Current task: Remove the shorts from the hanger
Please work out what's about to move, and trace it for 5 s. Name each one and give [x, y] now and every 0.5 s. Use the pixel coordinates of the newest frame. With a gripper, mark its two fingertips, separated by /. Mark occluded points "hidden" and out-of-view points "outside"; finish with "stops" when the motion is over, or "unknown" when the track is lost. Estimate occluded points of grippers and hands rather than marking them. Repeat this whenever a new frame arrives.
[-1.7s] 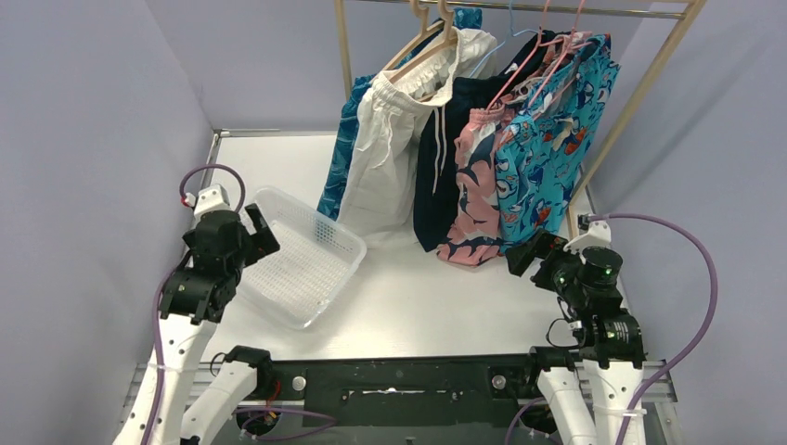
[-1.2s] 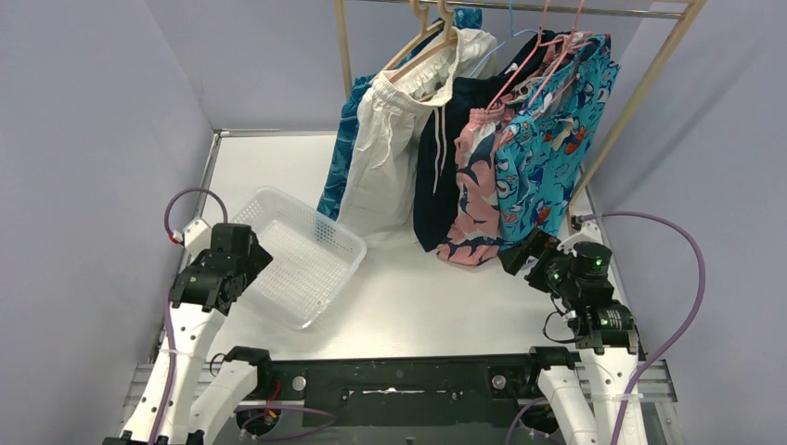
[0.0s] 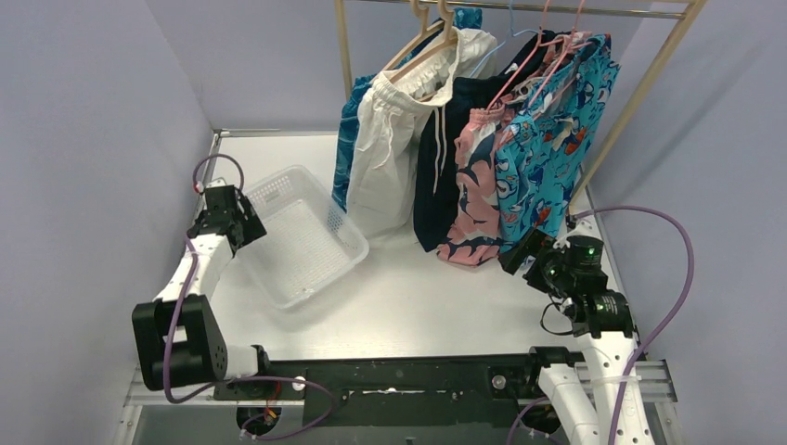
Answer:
white plastic basket: [295, 237] [296, 233] [296, 232] [261, 252] [256, 244] [262, 228] [262, 222] stops
white shorts on wooden hanger: [401, 134] [401, 134] [401, 134] [398, 139] [397, 140] [397, 140] [397, 140] [397, 140] [437, 145] [451, 146] [439, 146]
dark teal shorts on wooden hanger: [380, 118] [380, 118] [380, 118] [376, 126] [375, 128] [375, 128] [375, 128] [375, 128] [403, 146] [408, 151] [401, 148]
robot's left gripper: [230, 243]/[254, 232] [212, 194]/[245, 183] [294, 255]/[320, 239] [230, 251]/[252, 226] [265, 229]/[290, 211] [282, 183]/[302, 165] [282, 174]/[300, 155] [315, 157]/[336, 150] [406, 185]/[429, 190] [408, 206]/[434, 211] [366, 202]/[393, 205]
robot's right gripper: [501, 257]/[531, 273] [486, 263]/[515, 272] [487, 262]/[516, 272] [489, 262]/[518, 272] [489, 262]/[518, 273] [488, 262]/[517, 273] [497, 257]/[528, 271] [500, 246]/[527, 261] [495, 250]/[521, 266] [497, 233]/[525, 243] [458, 242]/[480, 241]

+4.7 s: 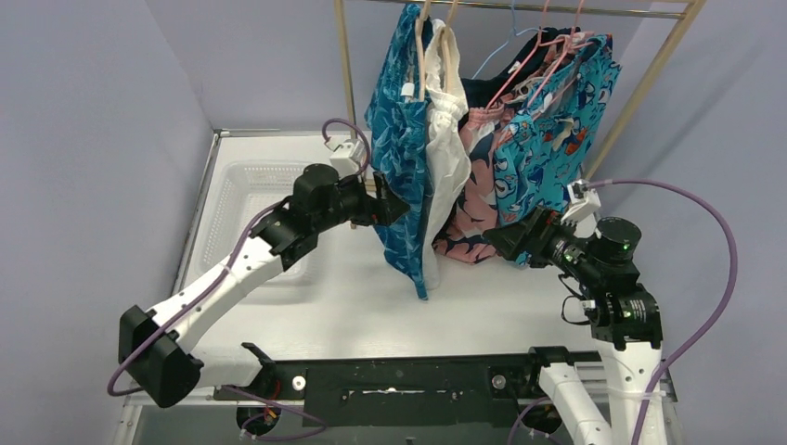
white shorts on wooden hanger: [446, 145] [433, 148] [425, 144] [425, 144] [426, 145] [418, 142] stops
dark teal shorts on wooden hanger: [401, 148] [401, 148] [397, 144] [399, 144] [398, 144] [389, 140] stops
robot's left gripper: [381, 202]/[408, 206] [347, 211]/[375, 212] [288, 223]/[319, 215] [270, 236]/[302, 225] [277, 242]/[309, 231] [280, 243]/[312, 232] [288, 245]/[320, 236] [299, 247]/[329, 240] [300, 257]/[330, 251] stops
robot's right gripper: [486, 231]/[510, 234] [404, 265]/[433, 253] [350, 227]/[386, 209] [346, 159]/[389, 149] [399, 123]/[442, 122] [379, 159]/[424, 154] [447, 188]/[490, 189] [535, 129]/[572, 149] [532, 106]/[549, 117] [524, 94]/[533, 100] [530, 98]/[531, 99]

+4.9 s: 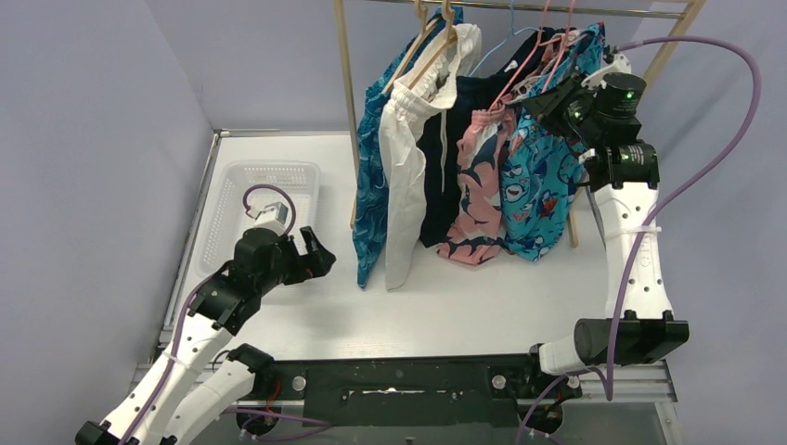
turquoise shark-print shorts: [553, 148] [559, 149] [550, 185] [533, 230] [525, 242] [525, 243] [517, 244] [486, 245] [453, 273] [410, 289] [414, 297]
pink wire hanger: [561, 66] [569, 77] [558, 145] [539, 214] [530, 222] [529, 223] [515, 228] [482, 226] [460, 248] [428, 232] [439, 240]
robot's left gripper: [302, 261]/[332, 256] [303, 262]/[333, 257] [308, 259]/[337, 255] [361, 263]/[382, 269] [441, 265]/[469, 286] [481, 261]/[507, 287] [482, 278]/[482, 278] [418, 266]/[418, 266] [392, 288]/[392, 288] [359, 272]/[359, 272] [394, 281]/[395, 281]
robot's right gripper: [527, 102]/[528, 102] [546, 92]/[546, 93] [534, 180]/[535, 181] [509, 243]/[510, 243] [504, 246]/[505, 246] [501, 247]/[501, 248] [498, 240]/[505, 251] [518, 227]/[545, 236] [501, 233]/[528, 228] [496, 229]/[519, 212] [484, 213]/[500, 204]

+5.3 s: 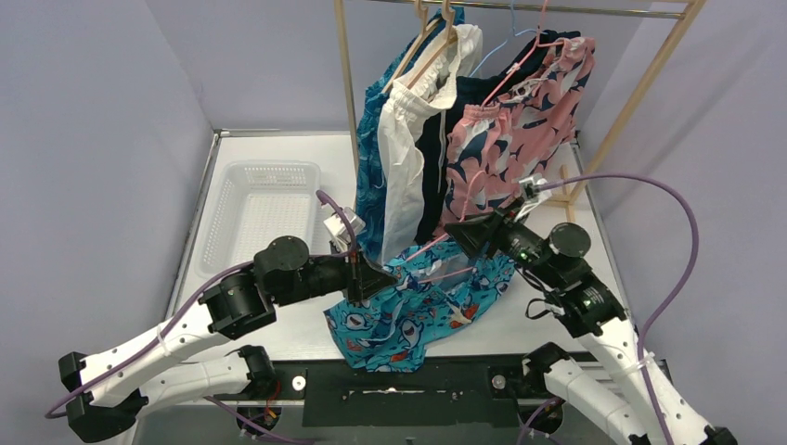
pink wire hanger: [446, 246] [447, 249] [449, 253] [451, 257] [450, 262] [449, 266] [449, 266] [450, 267] [454, 271] stops
robot's left gripper: [396, 276]/[396, 276] [395, 275]/[395, 275] [396, 276]/[396, 276] [386, 252]/[404, 266] [397, 258]/[413, 269] [404, 270]/[405, 270] [397, 265]/[398, 265] [398, 265]/[399, 265] [402, 265]/[404, 266] [403, 268]/[403, 268] [406, 277]/[406, 277]
robot's right gripper: [446, 224]/[458, 218] [455, 213]/[465, 211] [458, 215]/[460, 215] [463, 223]/[465, 223] [461, 227]/[463, 227] [460, 228]/[461, 228] [458, 228]/[460, 228] [462, 232]/[463, 232] [469, 238]/[470, 238] [476, 243]/[477, 243] [474, 244]/[475, 244]

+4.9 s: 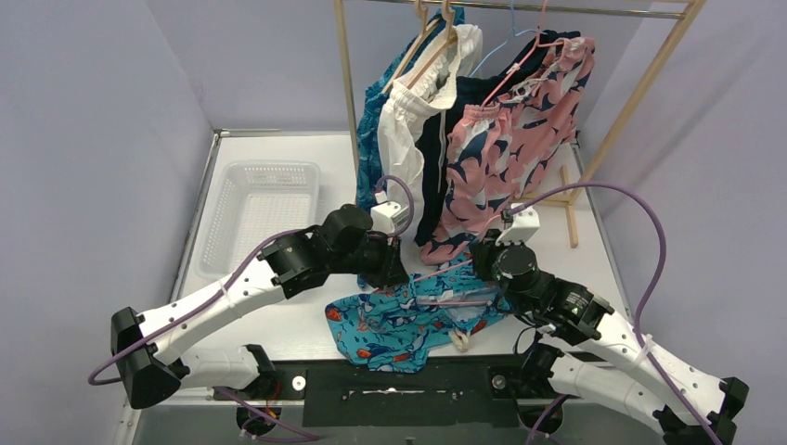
turquoise shark-print shorts: [413, 315] [413, 314] [414, 314] [424, 302] [435, 300] [439, 306] [439, 307] [441, 305] [445, 301] stops
pink wire hanger: [456, 275] [456, 275] [454, 273] [457, 264] [459, 259] [456, 260] [453, 262] [447, 258] [443, 244] [476, 240] [496, 222]
robot's left gripper: [406, 277]/[407, 277] [394, 271]/[394, 271] [383, 269]/[383, 269] [361, 266]/[361, 266] [369, 269]/[374, 271] [358, 253]/[377, 261] [388, 282]/[398, 290] [396, 291]/[396, 291] [379, 278]/[379, 278] [421, 282]/[421, 282] [440, 256]/[440, 256]
robot's right gripper: [474, 244]/[476, 244] [475, 242]/[476, 242] [475, 243]/[477, 243] [499, 232]/[500, 232] [497, 225]/[499, 226] [483, 232]/[484, 232] [472, 233]/[473, 233] [469, 234]/[474, 234] [478, 224]/[496, 231] [484, 230]/[493, 239] [456, 231]/[460, 239]

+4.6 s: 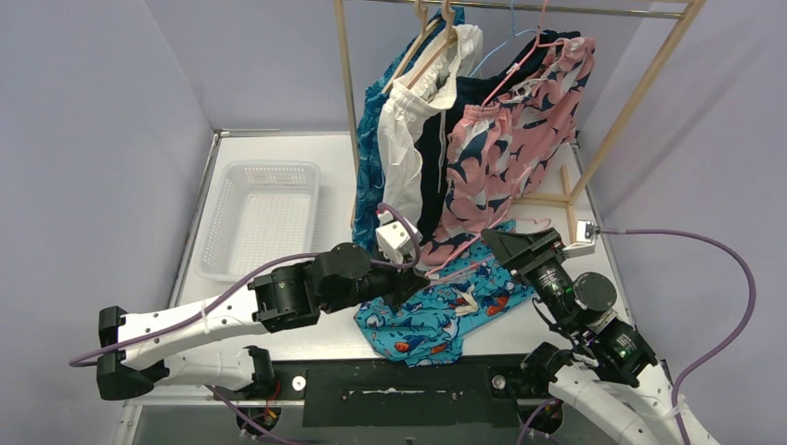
pink wire hanger: [487, 240] [499, 215] [513, 191] [529, 168] [546, 145] [554, 121] [558, 93] [573, 72] [578, 66] [583, 66] [597, 78]
robot's left gripper: [427, 276]/[427, 276] [442, 255]/[442, 255] [446, 248]/[446, 248] [451, 252]/[452, 252] [443, 248]/[459, 264] [433, 257]/[450, 275] [434, 262]/[450, 281] [436, 270]/[453, 290] [437, 272]/[454, 293] stops
robot's right gripper: [483, 229]/[491, 238] [452, 232]/[456, 239] [443, 232]/[446, 237] [448, 232]/[448, 232] [465, 213]/[465, 213] [484, 171]/[484, 172] [499, 146]/[499, 147] [516, 115]/[516, 116] [529, 101]/[529, 102] [532, 104]/[531, 105] [541, 108]/[532, 122]

